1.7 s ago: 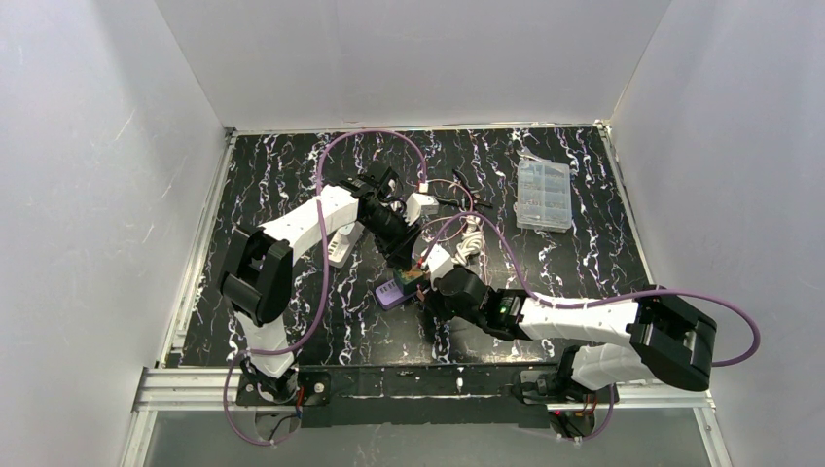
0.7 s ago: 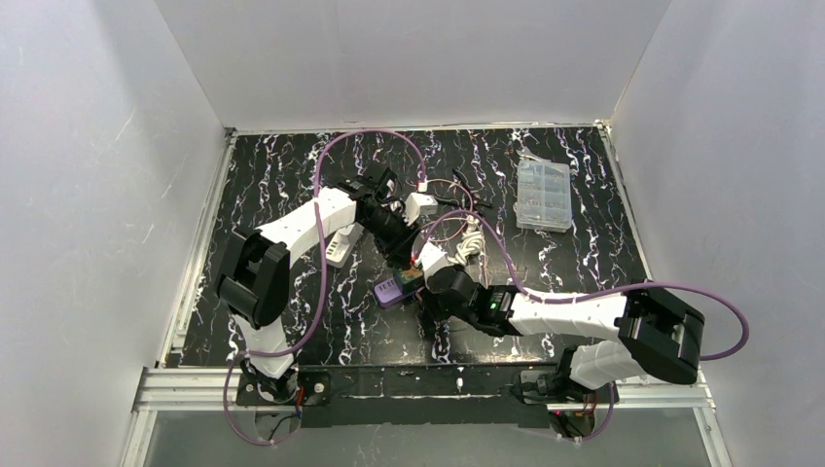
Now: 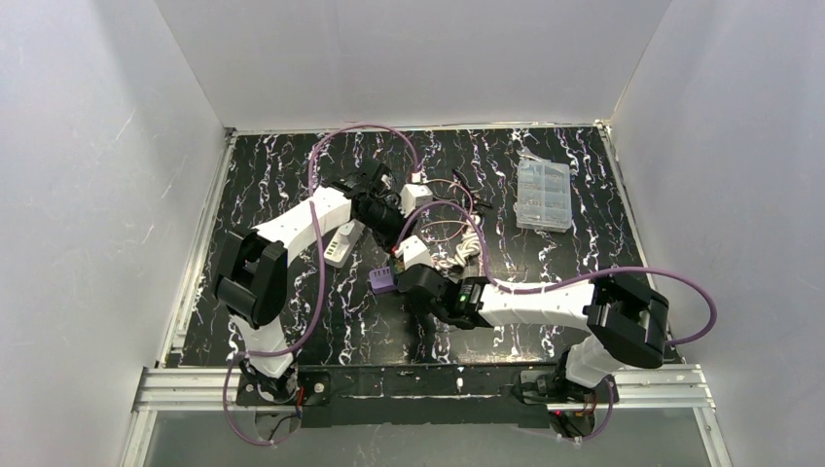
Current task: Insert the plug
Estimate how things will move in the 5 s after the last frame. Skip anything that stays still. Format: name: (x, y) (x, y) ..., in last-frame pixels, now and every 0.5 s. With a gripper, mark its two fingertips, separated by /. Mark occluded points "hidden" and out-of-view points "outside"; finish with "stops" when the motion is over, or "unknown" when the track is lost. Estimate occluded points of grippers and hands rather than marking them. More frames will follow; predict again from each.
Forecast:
pink charger plug: hidden hidden hidden hidden (432, 273) (450, 263) (469, 251) (464, 242) (443, 238) (422, 247) (396, 268)
purple power strip: (401, 276) (396, 274) (391, 272) (391, 272) (392, 271) (401, 283) (411, 295) (419, 308) (412, 301) stops
dark green cube socket: (405, 270) hidden hidden hidden (391, 266) (398, 274) (407, 282) (409, 292) (396, 283) stops
left gripper: (392, 259)/(405, 255) (384, 262)/(397, 257) (376, 264)/(389, 259) (378, 264)/(392, 259) (380, 264)/(395, 259) (389, 274)/(406, 267) (398, 284)/(417, 276) (400, 289)/(419, 281) (387, 281)/(405, 273) (377, 267)/(392, 262) (368, 268)/(382, 265)
right gripper: (401, 292)/(406, 277) (395, 286)/(401, 272) (390, 280)/(396, 267) (409, 281)/(415, 266) (429, 281)/(433, 266) (449, 271)/(452, 255) (469, 259)/(472, 244) (464, 249)/(466, 234) (444, 243)/(442, 230) (424, 251)/(420, 240) (398, 270)/(392, 260)

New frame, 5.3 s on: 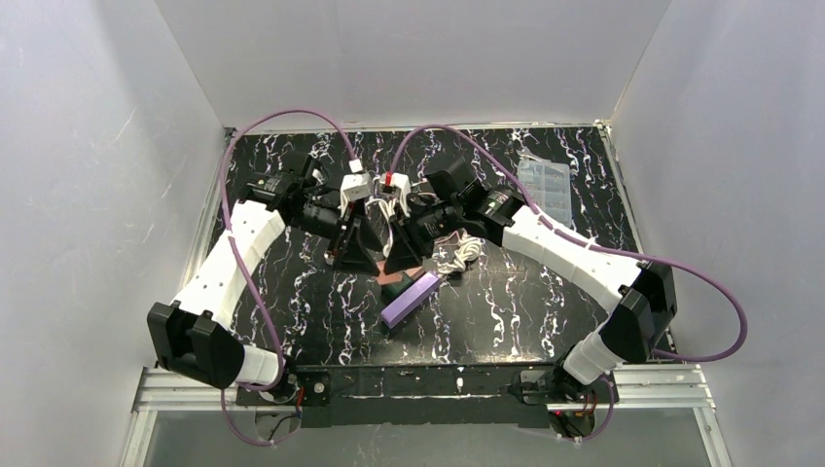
pink charger plug: (389, 273) (392, 273) (394, 272) (392, 254) (396, 222) (394, 220) (391, 221) (400, 243) (410, 269) (408, 268) (403, 268)
left gripper: (369, 273)/(382, 271) (374, 274)/(386, 271) (379, 274)/(390, 270) (383, 261)/(389, 253) (389, 228)/(391, 220) (389, 228)/(390, 220) (386, 231)/(388, 223) (367, 254)/(378, 247) (349, 276)/(368, 271) (362, 265)/(378, 261) (374, 268)/(388, 263)
right gripper: (392, 275)/(385, 267) (395, 274)/(387, 267) (399, 269)/(390, 262) (422, 236)/(402, 217) (427, 258)/(409, 242) (399, 231)/(395, 221) (395, 227)/(394, 218) (402, 250)/(403, 238) (411, 277)/(415, 263) (409, 276)/(413, 262) (404, 276)/(411, 263)

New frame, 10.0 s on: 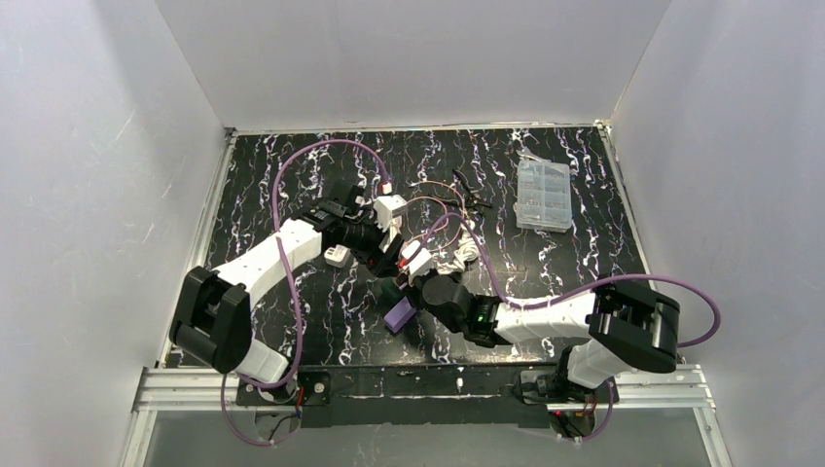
dark green cube socket: (394, 292) (394, 293) (402, 293) (402, 293) (402, 293) (402, 293) (402, 293) (402, 294) (402, 295) (400, 295) (412, 297)
left gripper: (383, 277)/(400, 271) (384, 280)/(401, 272) (369, 287)/(386, 277) (366, 283)/(383, 274) (363, 280)/(381, 272) (346, 278)/(363, 270) (317, 278)/(332, 269) (308, 275)/(322, 265) (307, 272)/(321, 262) (307, 268)/(321, 257) (306, 263)/(320, 250)
right gripper: (402, 285)/(409, 272) (403, 285)/(410, 272) (422, 306)/(437, 288) (444, 302)/(450, 280) (442, 297)/(449, 272) (422, 286)/(433, 265) (388, 279)/(404, 268) (379, 283)/(395, 275) (383, 293)/(398, 283) (387, 298)/(401, 286) (401, 302)/(416, 287)

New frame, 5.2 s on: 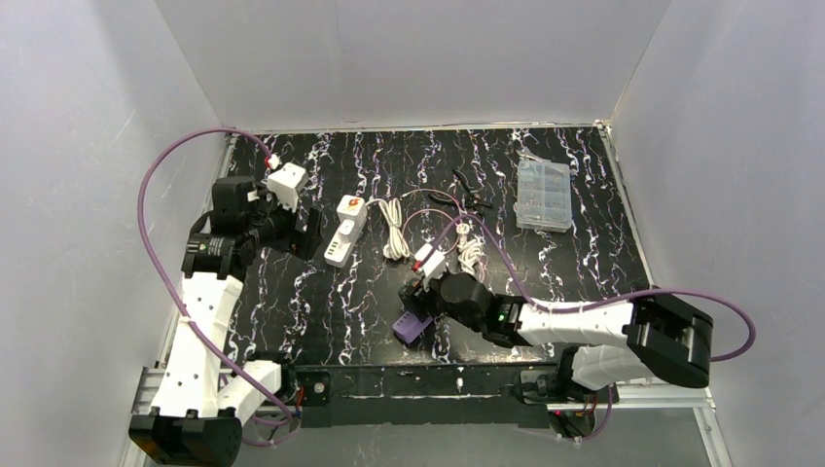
purple power strip: (424, 315) (430, 323) (438, 328) stops
dark green cube socket: (418, 298) (429, 307) (439, 314) stops
left gripper: (305, 261)/(320, 246) (307, 261)/(321, 247) (308, 262)/(322, 248) (309, 263)/(323, 248) (309, 263)/(324, 248) (311, 258)/(324, 244) (313, 249)/(324, 235) (315, 239)/(324, 227) (308, 246)/(315, 231) (308, 255)/(315, 237) (315, 263)/(320, 245)
right gripper: (407, 304)/(423, 288) (427, 324)/(439, 305) (440, 333)/(450, 314) (443, 336)/(452, 316) (446, 338)/(453, 318) (461, 317)/(472, 299) (490, 274)/(507, 260) (518, 232)/(542, 221) (535, 234)/(557, 225) (534, 252)/(554, 248) (525, 265)/(546, 263)

